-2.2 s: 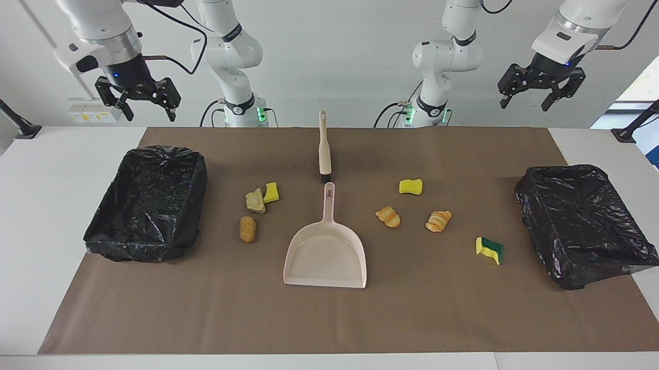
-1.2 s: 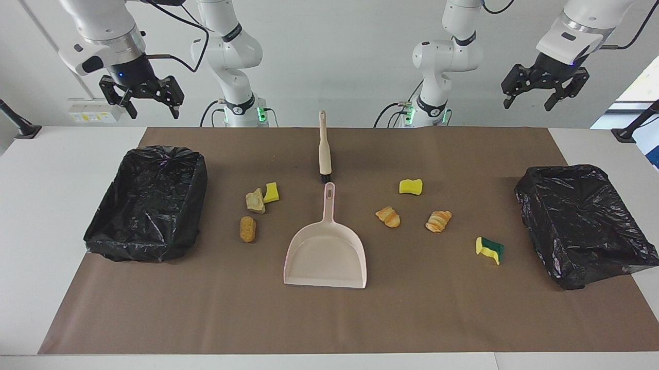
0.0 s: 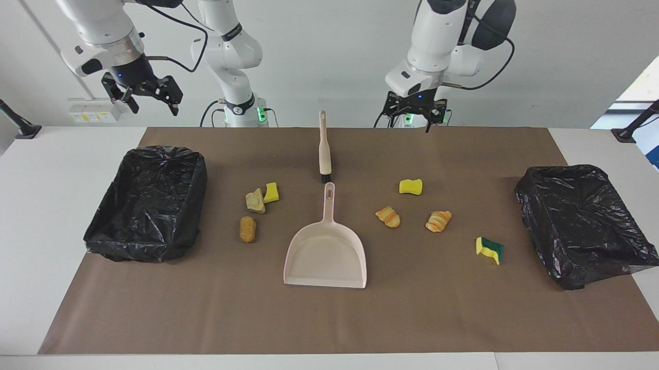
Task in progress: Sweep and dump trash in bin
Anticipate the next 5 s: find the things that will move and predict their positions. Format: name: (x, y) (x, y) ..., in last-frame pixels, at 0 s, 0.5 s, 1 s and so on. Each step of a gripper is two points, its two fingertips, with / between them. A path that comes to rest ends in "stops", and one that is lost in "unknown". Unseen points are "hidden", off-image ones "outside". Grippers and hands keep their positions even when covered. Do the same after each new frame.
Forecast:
pink dustpan: (325, 250) (325, 250) (325, 250) (325, 250) (325, 250) (325, 250) (325, 250) (323, 250) (319, 250) (317, 234) (319, 210)
beige hand brush: (324, 149) (324, 149) (324, 149) (324, 149) (324, 149) (332, 151) (360, 162) (383, 181) (401, 180) (432, 189) (488, 216)
toy croissant: (387, 216) (387, 216) (387, 216) (387, 216) (387, 216) (387, 216) (388, 217) (397, 220) (415, 221) stops
robot's left gripper: (381, 127)/(412, 132) (328, 126)/(355, 129) (310, 126)/(334, 128) (314, 130)/(331, 131) (316, 131)/(331, 132) (324, 131)/(330, 132) (354, 141)/(361, 140) (376, 162)/(383, 161) (391, 161)/(398, 158) (416, 162)/(423, 161) (483, 188)/(491, 187)
robot's right gripper: (138, 111)/(175, 113) (138, 111)/(175, 113) (150, 109)/(187, 112) (207, 140)/(241, 145) (296, 178)/(327, 185) (309, 193)/(338, 197) (313, 198)/(340, 202) (319, 199)/(334, 201) (322, 199)/(332, 200) (289, 187)/(299, 183) (268, 185)/(273, 176)

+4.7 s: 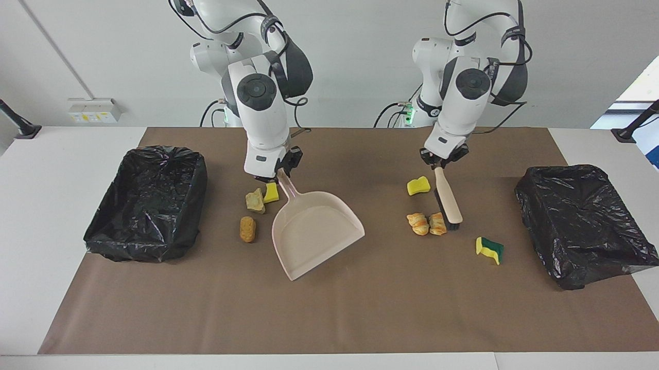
pink dustpan: (313, 227) (322, 202) (327, 189) (324, 188) (325, 195) stops
beige hand brush: (445, 193) (510, 228) (510, 242) (479, 236) (446, 217) (441, 205) (461, 203) (425, 207) (405, 203) (351, 176) (381, 149)
toy croissant: (418, 223) (418, 223) (418, 223) (414, 223) (402, 224) (394, 225) (394, 225) (394, 225) (388, 229) (360, 223) (358, 223)
toy croissant: (439, 222) (439, 222) (439, 222) (432, 219) (415, 215) (406, 213) (406, 213) (405, 212) (387, 212) (330, 201) (327, 200)
green and yellow sponge: (489, 249) (489, 249) (489, 247) (462, 230) (430, 212) (424, 208) (439, 207) (411, 202) (393, 198) (334, 181) (332, 181)
robot's left gripper: (440, 170)/(447, 169) (497, 201)/(506, 200) (501, 218)/(510, 218) (472, 202)/(480, 203) (436, 187)/(444, 188) (446, 172)/(454, 173) (452, 178)/(460, 178) (414, 181)/(421, 181) (370, 164)/(376, 165) (346, 144)/(353, 145) (376, 122)/(383, 121)

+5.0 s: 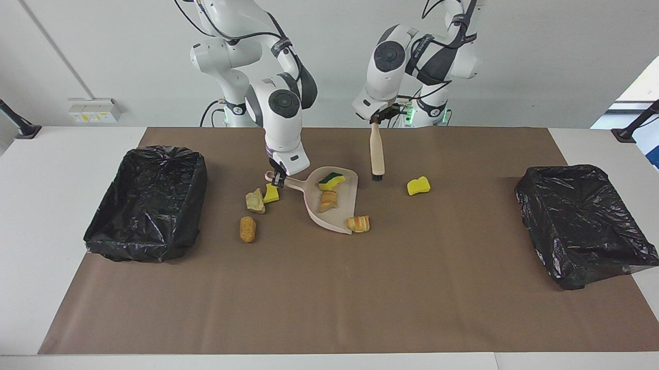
beige hand brush: (376, 149) (430, 154) (415, 170) (388, 183) (361, 182) (369, 189) (395, 214) (402, 229) (379, 212) (371, 196) (375, 185)
toy croissant: (358, 223) (358, 223) (358, 223) (358, 223) (356, 222) (355, 225) (360, 231) (361, 231) (349, 222) (341, 216) (331, 215)
toy croissant: (327, 200) (327, 200) (327, 200) (327, 200) (326, 201) (322, 201) (322, 201) (322, 201) (322, 201) (319, 198) (312, 197)
yellow sponge: (418, 185) (418, 185) (401, 192) (377, 199) (345, 202) (341, 204) (342, 205) (342, 205) (342, 204) (338, 201) (331, 201)
robot's left gripper: (372, 122)/(379, 122) (419, 129)/(426, 127) (415, 149)/(421, 146) (370, 166)/(377, 164) (350, 159)/(357, 159) (374, 168)/(381, 170) (408, 191)/(415, 194) (411, 206)/(418, 210) (384, 180)/(391, 184) (371, 161)/(378, 164) (383, 164)/(390, 165)

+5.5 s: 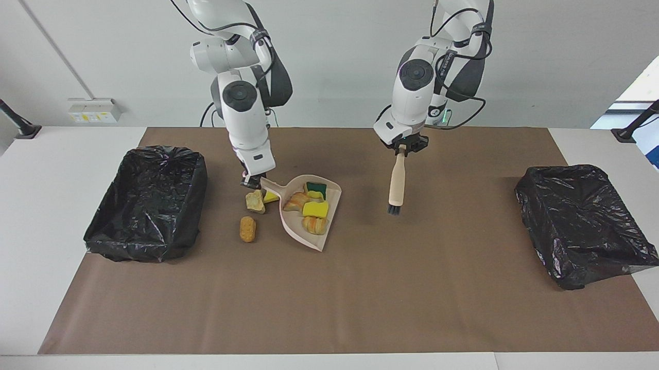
pink dustpan: (306, 209) (258, 207) (206, 198) (136, 178) (101, 169) (104, 176) (102, 174) (101, 167) (158, 182) (251, 203) (335, 224)
beige hand brush: (397, 179) (373, 151) (354, 143) (348, 141) stops
toy croissant: (314, 224) (267, 226) (214, 217) (141, 198) (109, 189) (121, 201) (145, 228) stops
toy croissant: (297, 201) (249, 200) (199, 189) (131, 168) (98, 161) (114, 171) (162, 177) (162, 176) hidden (162, 176) (162, 176)
yellow sponge: (315, 209) (269, 209) (218, 199) (148, 181) (117, 174) (136, 183) (182, 177) (182, 177) (182, 177) hidden (182, 177)
green and yellow sponge: (316, 190) (274, 188) (229, 179) (165, 160) (133, 155) (143, 167) (171, 201) (171, 201) (171, 201) hidden (171, 201)
robot's left gripper: (398, 147)/(406, 147) (361, 128)/(368, 128) (342, 122)/(348, 121) (342, 123)/(348, 123) (332, 126)/(353, 126) (369, 142)/(398, 145) (443, 122)/(480, 126) (467, 121)/(505, 126) (484, 119)/(523, 123) (492, 120)/(531, 123) (493, 120)/(532, 123)
robot's right gripper: (244, 186)/(249, 178) (206, 186)/(213, 177) (142, 169)/(151, 160) (71, 139)/(81, 131) (39, 134)/(49, 126) (46, 143)/(55, 135) (36, 128)/(47, 120) (55, 105)/(69, 101) (172, 130)/(185, 128) (275, 158)/(287, 158) (343, 175)/(354, 175)

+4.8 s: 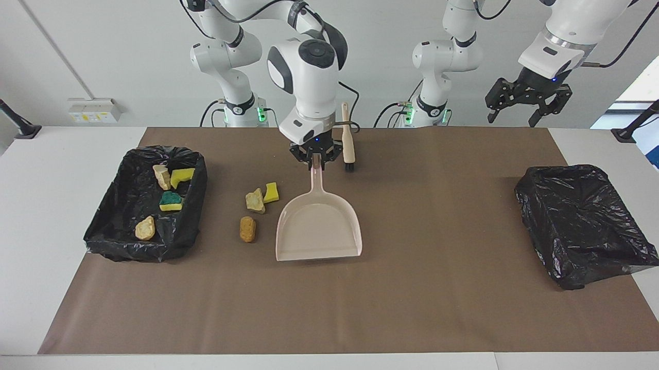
pink dustpan: (318, 222) (363, 227) (370, 239) (371, 240) (371, 240) (371, 240) (371, 240) (370, 241) (361, 242) (366, 240) (368, 238)
beige hand brush: (348, 140) (348, 140) (348, 140) hidden (348, 140) (348, 140) (348, 140) (348, 140) (348, 140) (337, 137) (317, 133)
robot's left gripper: (494, 120)/(532, 123) (493, 120)/(532, 123) (493, 120)/(532, 123) (493, 120)/(532, 123) (477, 135)/(515, 140) (398, 179)/(431, 183) (356, 203)/(384, 207) (353, 203)/(379, 207) (363, 205)/(373, 207) (380, 207)/(390, 211) (396, 206)/(403, 213)
robot's right gripper: (324, 171)/(334, 171) (363, 181)/(373, 181) (360, 191)/(373, 191) (334, 182)/(363, 183) (325, 117)/(354, 117) (327, 97)/(352, 98) (329, 114)/(352, 115) (338, 117)/(360, 116) (344, 118)/(355, 117) (341, 113)/(347, 113) (310, 110)/(317, 111)

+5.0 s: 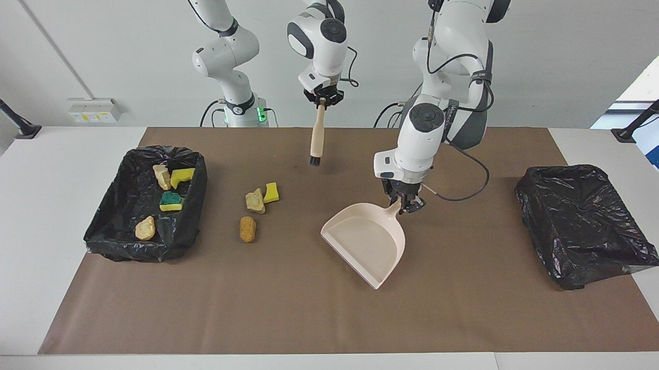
pink dustpan: (369, 238) (367, 235) (359, 203) (354, 189) (357, 189) (361, 188) (364, 190) (368, 192) stops
beige hand brush: (318, 133) (310, 136) (241, 179) (240, 190) (266, 184) (308, 171) (305, 169) (268, 179) (241, 212) (272, 198) (304, 184)
small yellow sponge with green side: (271, 192) (271, 192) (271, 192) (271, 192) (294, 185) (342, 180) (365, 187) (368, 189) stops
pale yellow food chunk: (254, 200) (254, 200) (254, 200) (254, 200) (280, 193) (324, 181) (336, 180) stops
brown bread roll: (247, 228) (247, 228) (247, 228) (247, 228) (253, 229) (257, 229) (257, 229) (257, 229) (264, 227) (292, 217) (321, 207)
robot's left gripper: (395, 206)/(402, 213) (403, 202)/(406, 210) (389, 184)/(391, 192) (387, 176)/(388, 184) (392, 176)/(394, 183) (393, 175)/(395, 183) (401, 178)/(403, 185) stops
robot's right gripper: (314, 109)/(321, 110) (264, 139)/(271, 140) (232, 153)/(240, 155) (243, 160)/(250, 160) (279, 150)/(286, 149) (314, 138)/(321, 137) (277, 137)/(284, 137) (222, 175)/(230, 174) (232, 180)/(240, 178) (280, 158)/(287, 157) (322, 143)/(329, 142)

